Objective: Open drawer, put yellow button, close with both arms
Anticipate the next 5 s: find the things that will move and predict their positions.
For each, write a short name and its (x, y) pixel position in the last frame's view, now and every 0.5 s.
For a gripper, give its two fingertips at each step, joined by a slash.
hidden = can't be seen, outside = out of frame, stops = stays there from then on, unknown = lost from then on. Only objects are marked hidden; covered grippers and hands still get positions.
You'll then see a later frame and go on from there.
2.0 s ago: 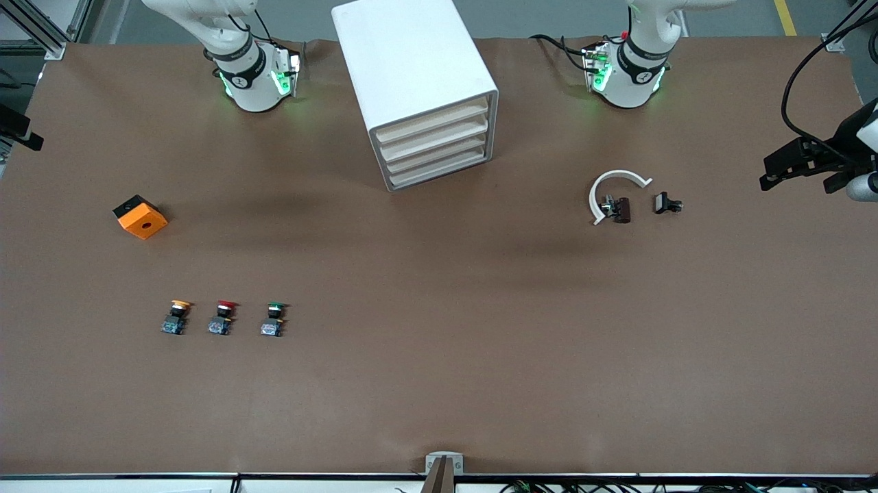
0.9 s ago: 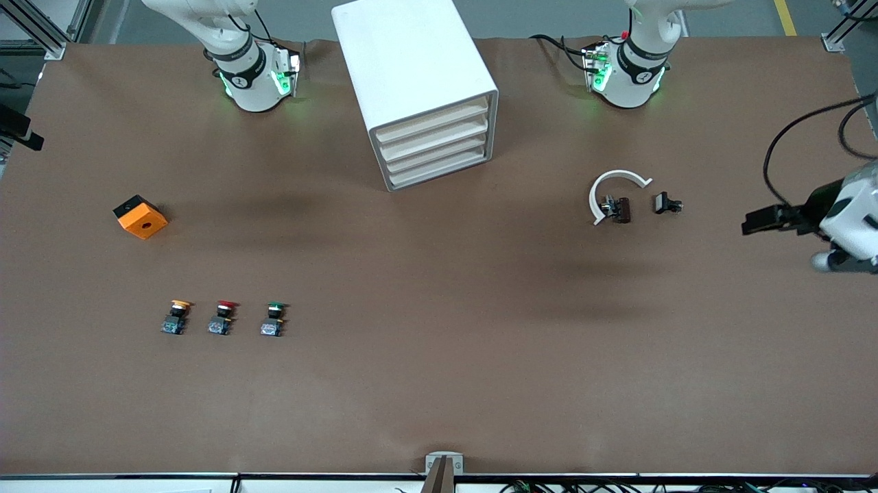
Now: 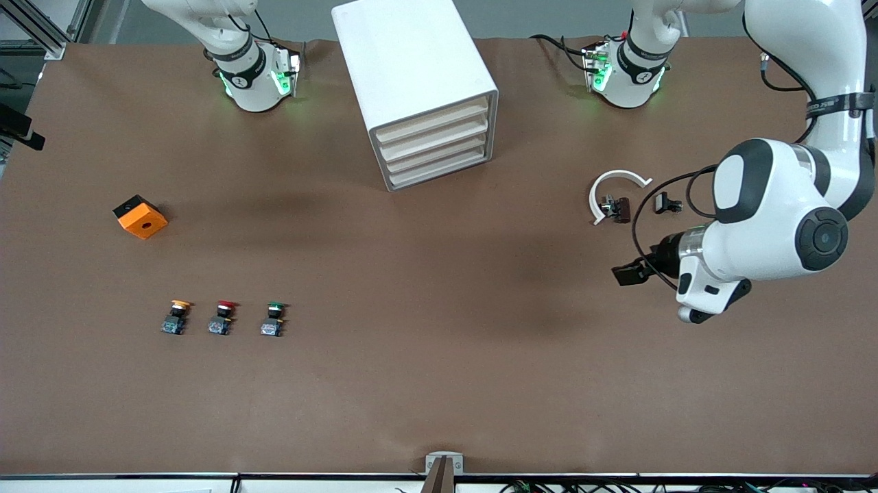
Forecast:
robot's left gripper: (614, 272)/(649, 250) (559, 250)/(585, 217) (531, 225)/(545, 186) (516, 170)/(525, 137) (491, 149)/(495, 127) (480, 143)/(482, 127) (467, 137)/(469, 120) (455, 123)/(457, 107) (450, 111)/(451, 104) (450, 111)/(450, 108) (460, 125)/(460, 123)
robot's right gripper: outside/(37, 144) outside/(36, 145) outside/(29, 145) outside/(42, 175) (10, 234)/(63, 236) (30, 267)/(77, 273) (76, 300)/(115, 308) (111, 323)/(149, 329) (137, 327)/(172, 335) (146, 325)/(180, 333) (151, 322)/(184, 329)

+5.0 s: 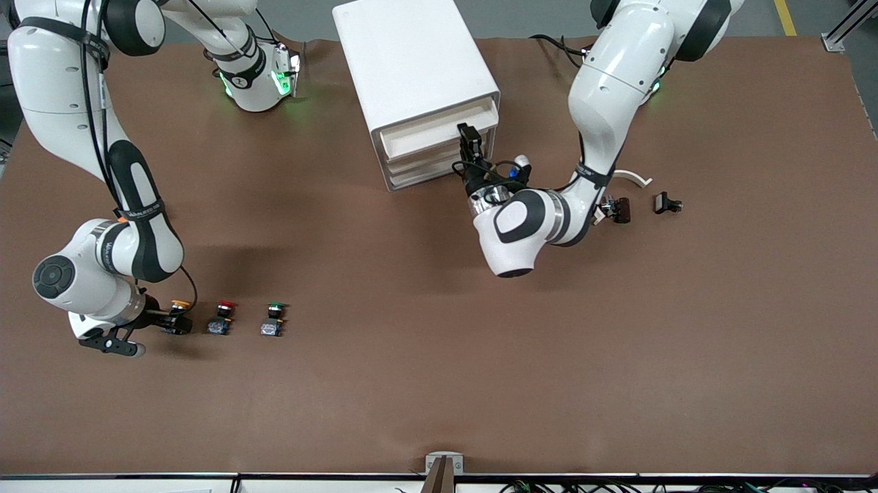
yellow push button: (176, 316) (176, 316) (176, 304) (255, 256) (334, 210) (392, 180) (446, 154) (462, 164) stops
white drawer: (434, 119) (442, 136) (447, 149) stops
robot's left gripper: (459, 124)/(459, 122) (469, 149)/(470, 146) (479, 168)/(479, 165) (480, 177)/(481, 166) (486, 196)/(492, 170) (501, 215)/(514, 183) (510, 246)/(529, 210) (523, 289)/(545, 256) (515, 313)/(542, 285) (490, 301)/(522, 279) (455, 277)/(491, 259)
robot's right gripper: (151, 322)/(184, 329) (164, 324)/(179, 328) (163, 312)/(178, 316) (211, 265)/(227, 273) (323, 214)/(339, 224) (393, 170)/(408, 181) (428, 158)/(441, 170) (446, 162)/(459, 175) (435, 138)/(464, 166) (354, 154)/(396, 178) (207, 201)/(262, 209)

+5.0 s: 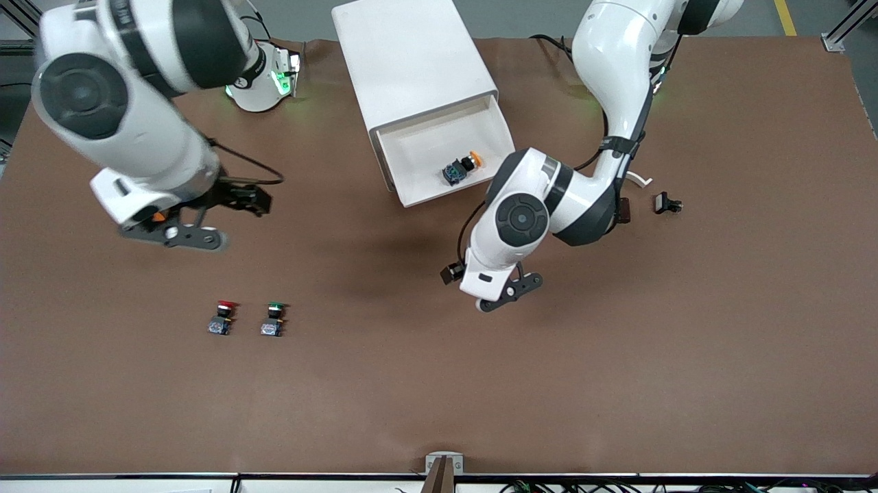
yellow push button: (461, 168) (461, 168) (461, 168) hidden hidden hidden hidden hidden hidden (435, 115) (435, 115)
white drawer: (447, 149) (447, 149) (447, 148) (437, 127) (432, 116) (429, 110) stops
robot's left gripper: (453, 274)/(489, 257) (435, 238)/(473, 224) (424, 206)/(463, 195) (411, 180)/(448, 170) (402, 154)/(438, 142) (398, 145)/(434, 132) (398, 145)/(434, 132) (423, 187)/(458, 170) (463, 226)/(500, 210) (540, 249)/(583, 233) (606, 241)/(655, 230)
robot's right gripper: (197, 205)/(252, 212) (55, 223)/(112, 222) (33, 217)/(89, 218) (14, 213)/(70, 217) (9, 212)/(65, 216) outside/(48, 206) outside/(30, 181) outside/(42, 166) outside/(45, 152) stops

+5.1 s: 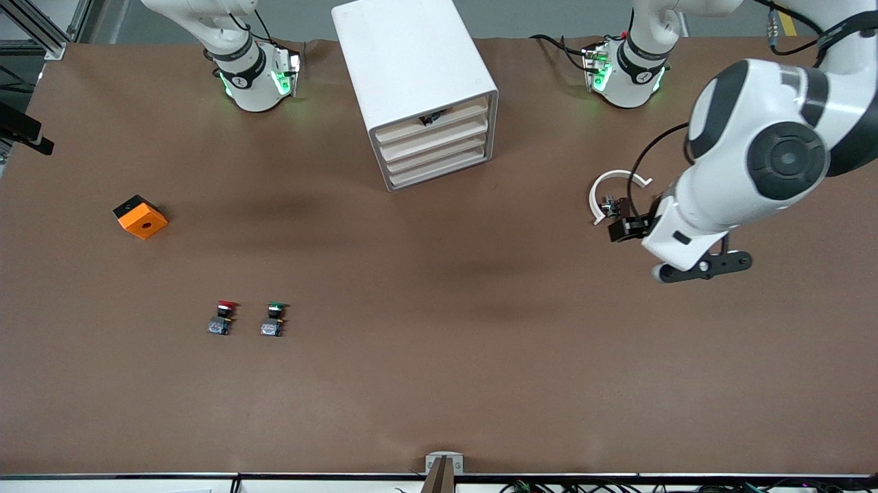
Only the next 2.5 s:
robot's left gripper: (619, 236)/(669, 227) (697, 213)/(749, 209) (730, 195)/(781, 191) (740, 181)/(794, 178) (752, 161)/(809, 158) (752, 154)/(809, 151)

